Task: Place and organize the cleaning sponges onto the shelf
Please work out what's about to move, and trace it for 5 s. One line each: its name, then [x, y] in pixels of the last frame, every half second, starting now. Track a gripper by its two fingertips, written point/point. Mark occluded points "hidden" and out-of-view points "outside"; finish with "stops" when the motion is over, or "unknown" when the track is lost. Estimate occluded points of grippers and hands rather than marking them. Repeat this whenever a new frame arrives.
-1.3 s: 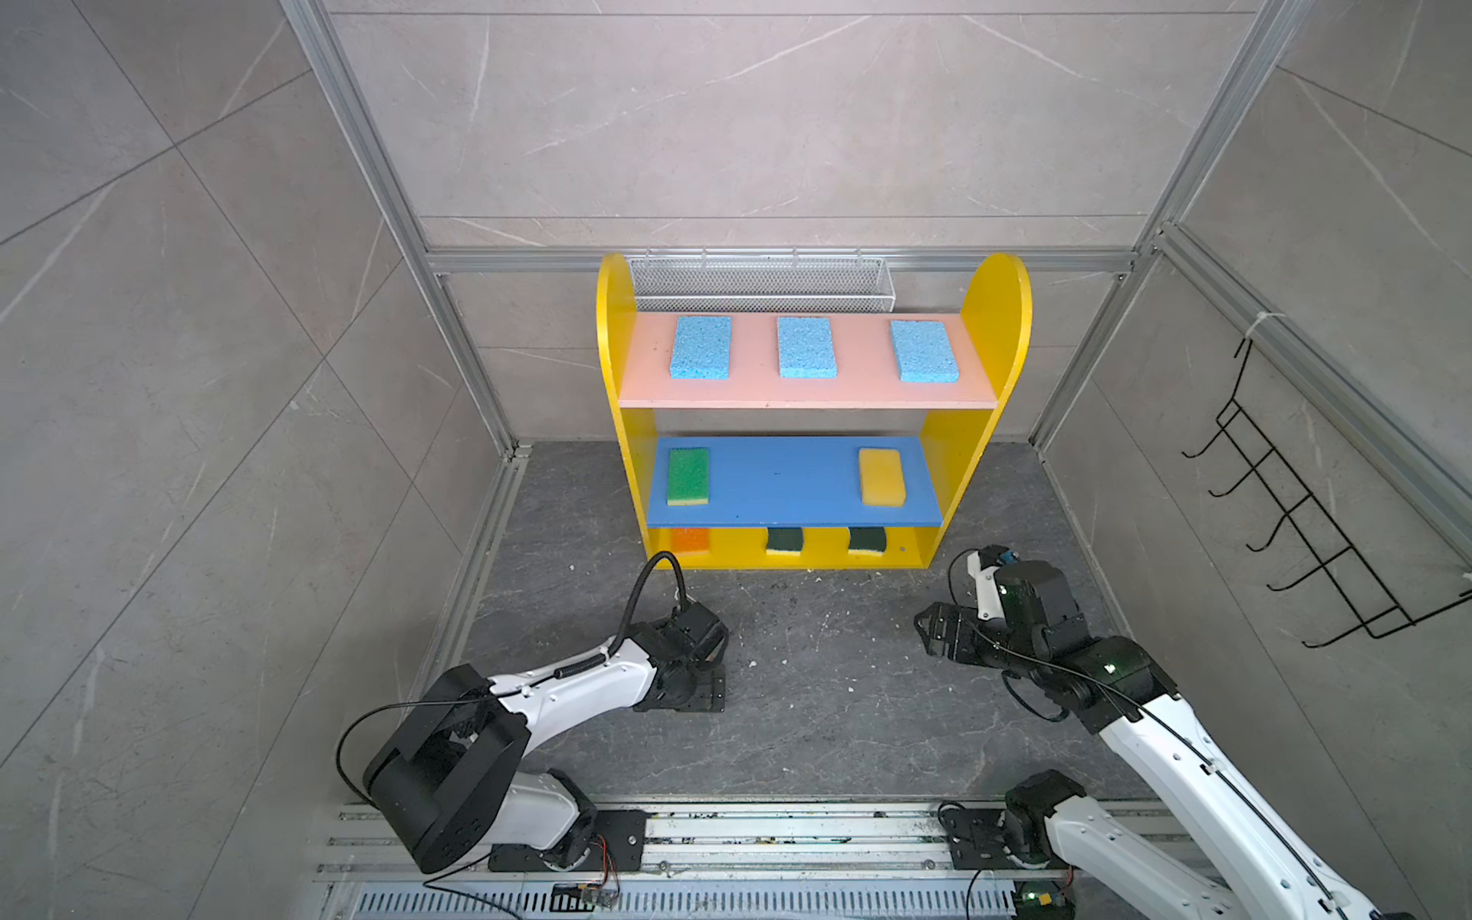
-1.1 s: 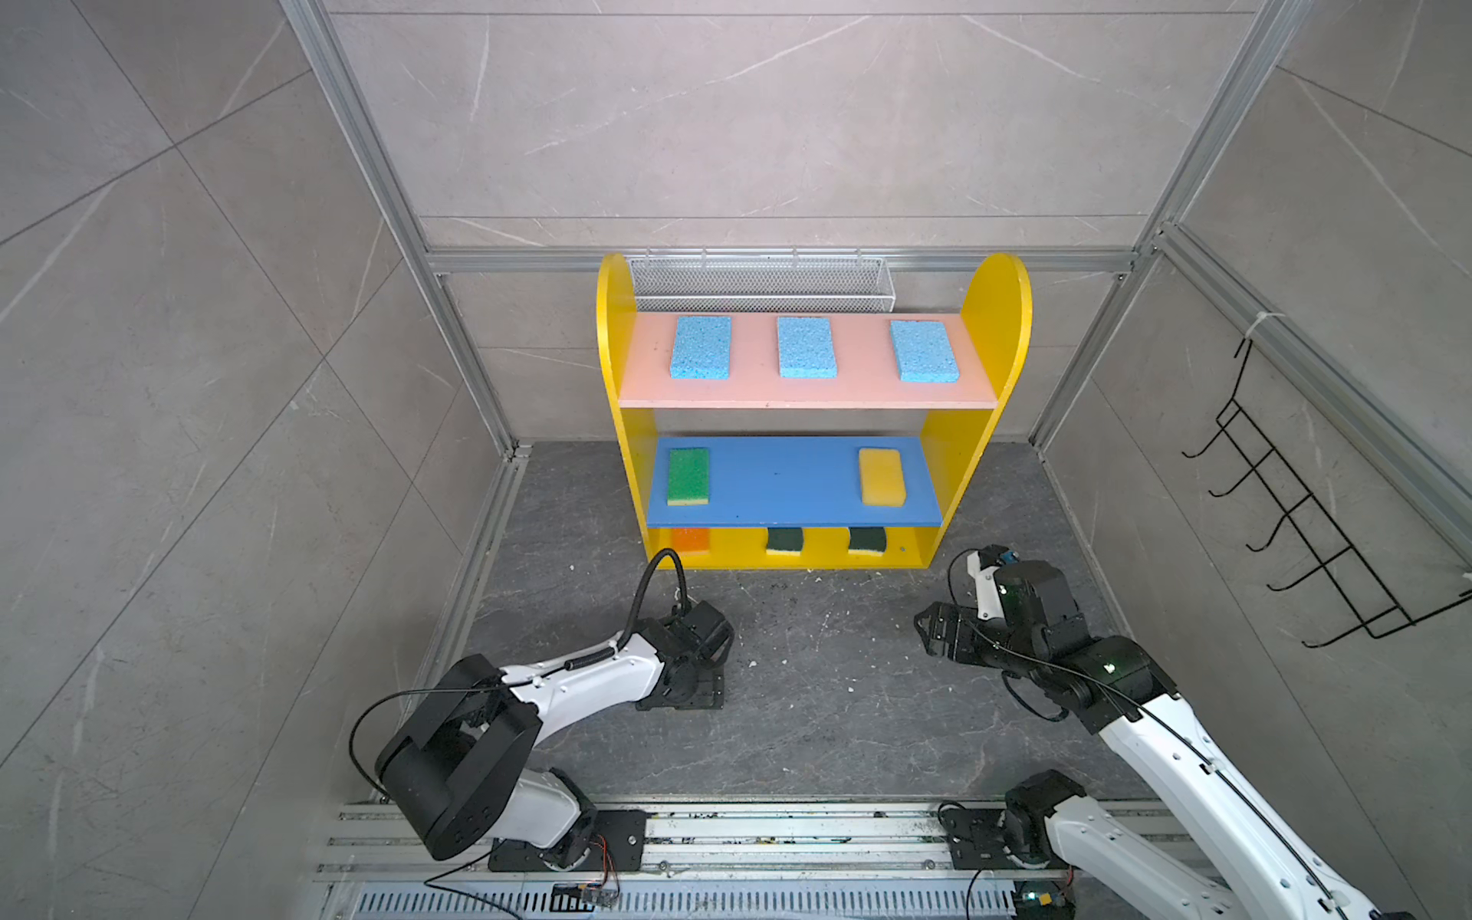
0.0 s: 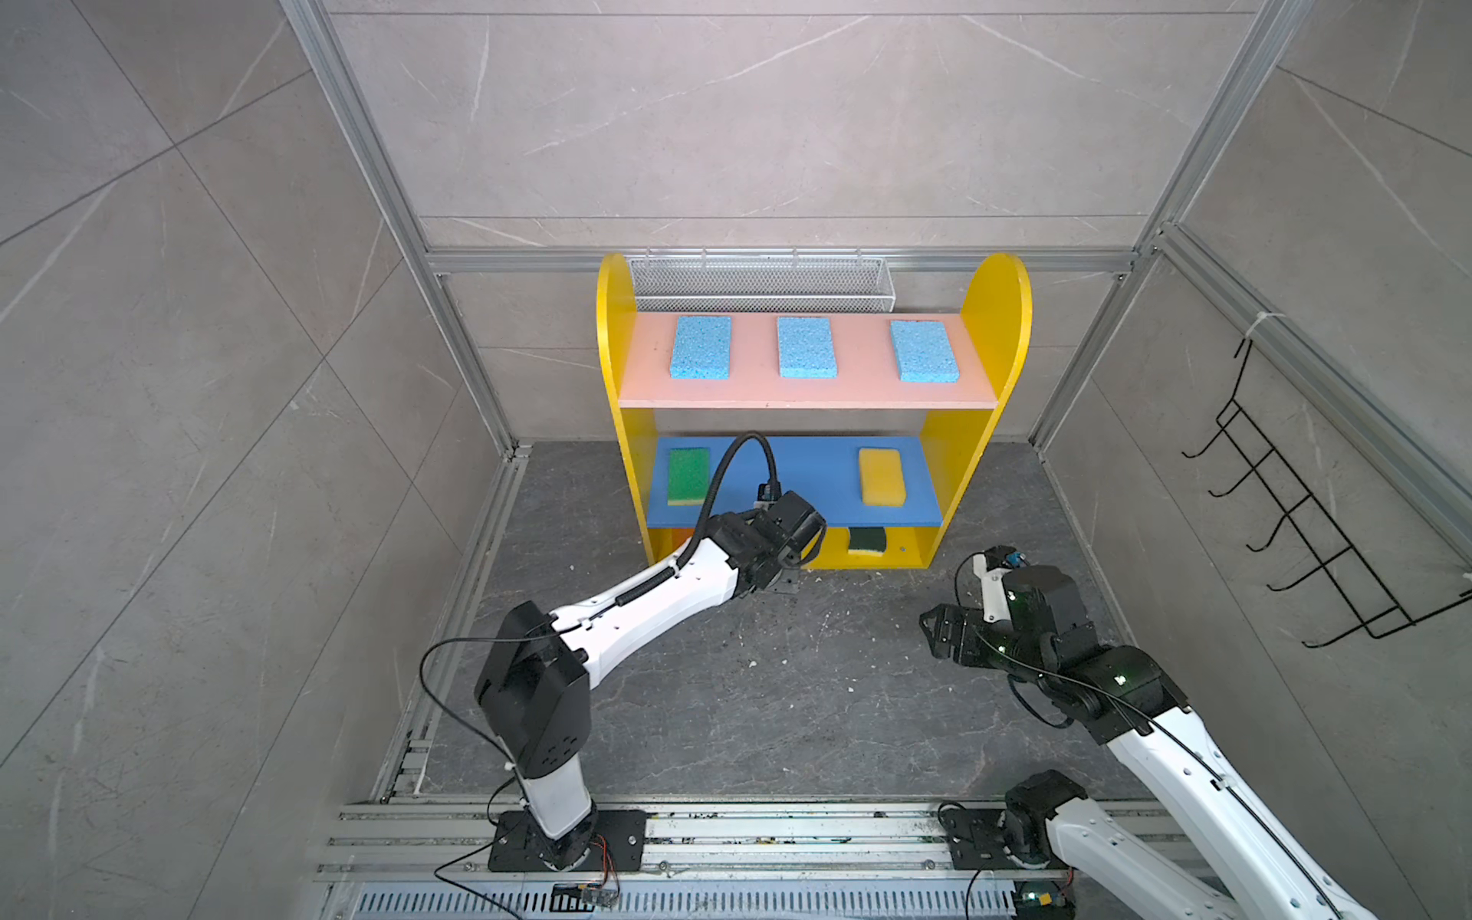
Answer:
left gripper: [773, 547]/[810, 550] [777, 521]/[815, 523] [778, 496]/[817, 497] [774, 485]/[813, 485] [773, 481]/[812, 481] [773, 482]/[813, 482] [774, 486]/[816, 486] [781, 500]/[824, 503] [783, 520]/[824, 524] [777, 555]/[814, 557] [714, 588]/[746, 588]
right gripper: [922, 619]/[934, 653] [921, 616]/[933, 651] [919, 613]/[930, 648] [914, 612]/[926, 646] [912, 612]/[925, 646] [912, 612]/[925, 646] [914, 612]/[925, 647] [915, 614]/[929, 649] [918, 612]/[931, 647] [930, 599]/[942, 636] [946, 584]/[950, 621]

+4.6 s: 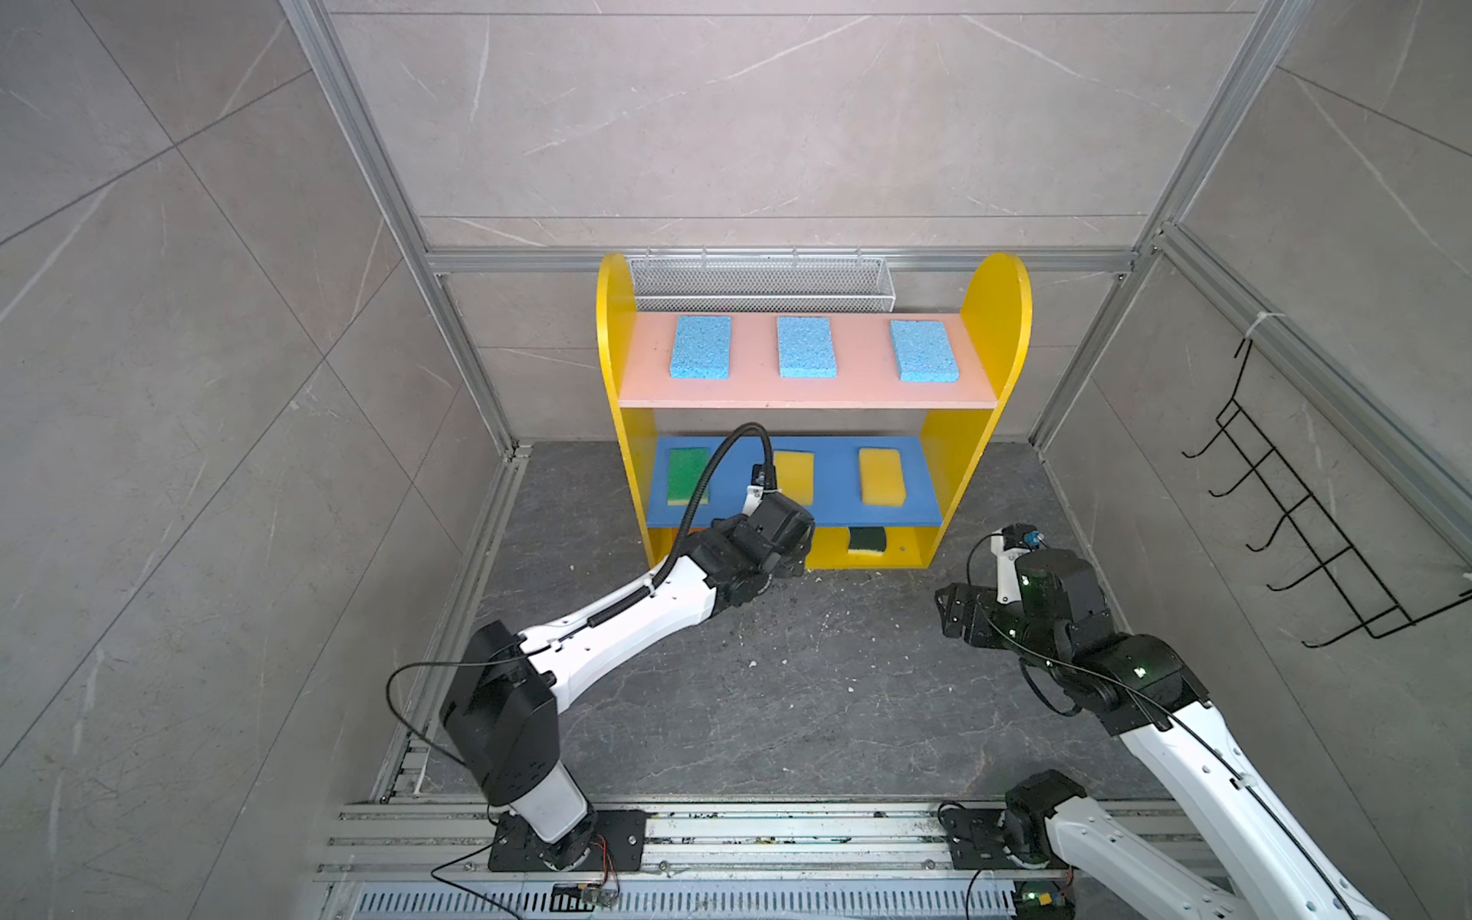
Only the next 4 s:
left gripper: [766, 568]/[803, 568] [695, 596]/[725, 596] [621, 583]/[641, 593] [559, 571]/[575, 586] [554, 572]/[570, 593] [575, 575]/[591, 604] [607, 593]/[613, 615] stops
right gripper: [936, 596]/[945, 632] [950, 580]/[952, 617] [954, 564]/[954, 598] [987, 560]/[981, 590] [989, 560]/[980, 589] [969, 559]/[960, 589] [928, 577]/[925, 607] stops

